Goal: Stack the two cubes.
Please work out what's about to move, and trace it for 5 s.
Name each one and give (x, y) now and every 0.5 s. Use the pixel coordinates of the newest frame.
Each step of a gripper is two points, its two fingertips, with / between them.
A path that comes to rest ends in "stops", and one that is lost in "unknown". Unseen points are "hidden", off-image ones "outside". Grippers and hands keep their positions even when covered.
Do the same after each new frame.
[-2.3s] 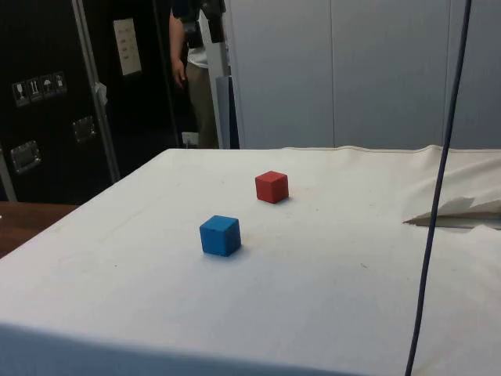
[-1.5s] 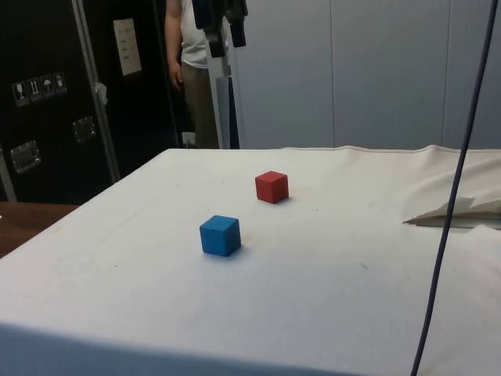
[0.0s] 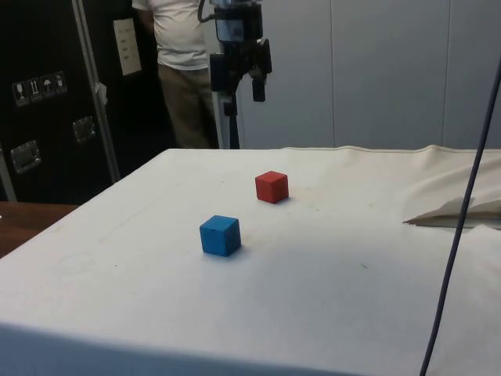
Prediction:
red cube: (272, 187) (272, 187) (272, 187) (272, 187) (272, 187) (272, 187) (272, 187) (272, 187) (273, 187) (275, 183) (270, 170)
black robot gripper: (230, 115)/(259, 100) (234, 128)/(264, 117) (244, 137)/(272, 126) (254, 148)/(282, 136) (255, 160)/(283, 147) (257, 173)/(285, 158) (258, 185)/(287, 168) (257, 189)/(285, 172) (256, 192)/(283, 175) (260, 186)/(278, 172) (254, 172)/(273, 159)

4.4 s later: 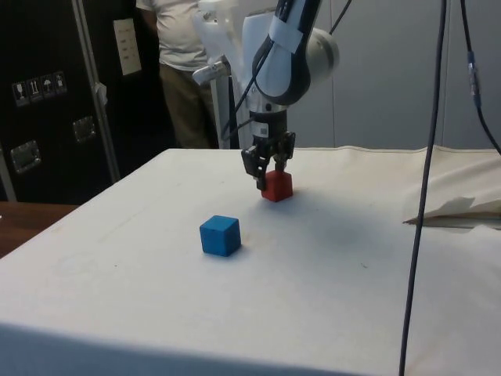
red cube: (276, 186) (271, 172) (265, 159) (259, 144) (252, 135) (245, 134) (236, 139) (225, 148) (215, 159) (209, 177) (207, 193)
black robot gripper: (261, 189)/(279, 175) (256, 175)/(274, 161) (250, 161)/(269, 148) (243, 147)/(264, 134) (236, 138)/(258, 124) (229, 137)/(251, 123) (218, 143)/(241, 128) (206, 151)/(231, 136) (195, 162)/(221, 145) (189, 180)/(217, 163) (186, 196)/(216, 179)

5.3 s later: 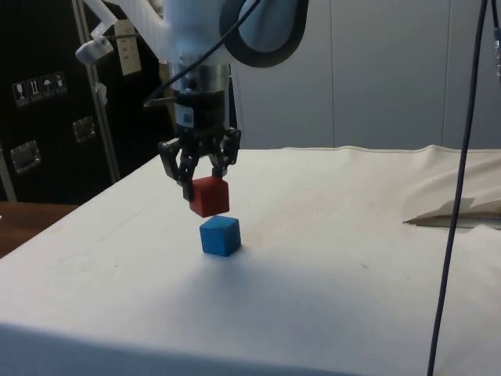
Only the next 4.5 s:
red cube: (209, 197) (216, 202) (220, 204) (219, 205) stops
black robot gripper: (189, 200)/(218, 183) (196, 206)/(225, 187) (201, 207)/(229, 189) (201, 207)/(229, 190) (201, 208)/(230, 191) (197, 208)/(233, 192) (188, 205)/(239, 192) (181, 188)/(232, 175) (173, 163)/(224, 151) (171, 152)/(220, 140)

